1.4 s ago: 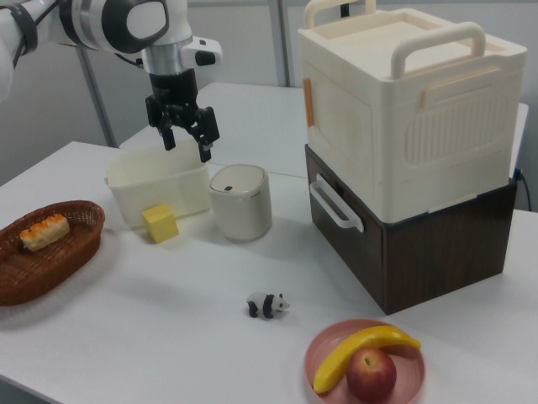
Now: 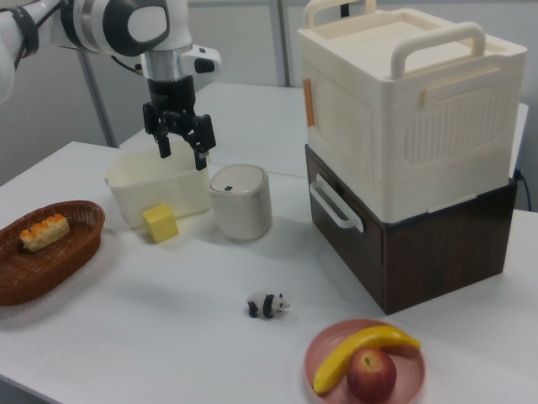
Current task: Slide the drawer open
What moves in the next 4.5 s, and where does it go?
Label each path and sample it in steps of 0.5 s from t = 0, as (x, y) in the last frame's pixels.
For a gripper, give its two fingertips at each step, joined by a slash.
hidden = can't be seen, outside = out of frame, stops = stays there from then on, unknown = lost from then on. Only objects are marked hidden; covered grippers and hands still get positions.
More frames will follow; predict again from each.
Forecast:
dark wooden drawer with white handle: (370, 205) (370, 205) (370, 205) (370, 205) (370, 205) (370, 205) (353, 210) (328, 218) stops
black robot gripper: (165, 157)/(201, 169) (169, 162)/(198, 171) (207, 175)/(236, 178) (248, 191)/(277, 187) (275, 205)/(302, 196) (301, 219)/(327, 205) (290, 228)/(315, 212) (258, 234)/(285, 219) (221, 216)/(252, 206) (184, 194)/(218, 191)

